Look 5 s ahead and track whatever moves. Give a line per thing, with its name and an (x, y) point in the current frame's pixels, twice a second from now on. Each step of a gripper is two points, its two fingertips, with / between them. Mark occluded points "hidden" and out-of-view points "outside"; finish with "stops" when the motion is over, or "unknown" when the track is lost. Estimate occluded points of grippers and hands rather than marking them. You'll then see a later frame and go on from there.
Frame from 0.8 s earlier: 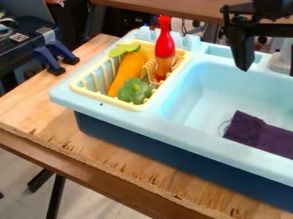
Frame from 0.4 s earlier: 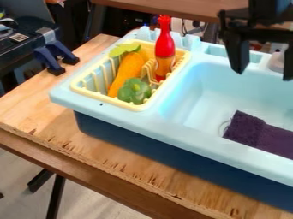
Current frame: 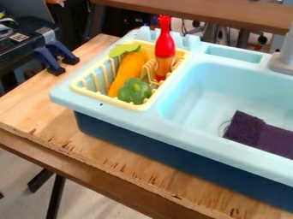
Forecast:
red bottle with orange label: (164, 51) (164, 51) (164, 51) (164, 51) (164, 51) (164, 51) (164, 51) (197, 34) (253, 7) (262, 54) (275, 90)
black robot gripper: outside outside (134, 9)/(168, 14) (133, 14)/(166, 18) (143, 21)/(174, 25) (148, 26)/(174, 29) (152, 29)/(169, 31) outside outside outside (271, 63)/(287, 68)

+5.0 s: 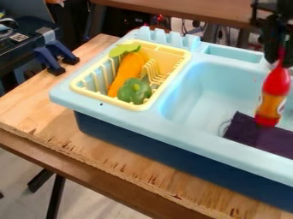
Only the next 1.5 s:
red bottle with orange label: (275, 90) (289, 98) (291, 103) (291, 105)
black robot gripper: (271, 63)/(287, 68) (289, 69)/(291, 73) (289, 74)/(291, 81) (290, 53)/(291, 60)

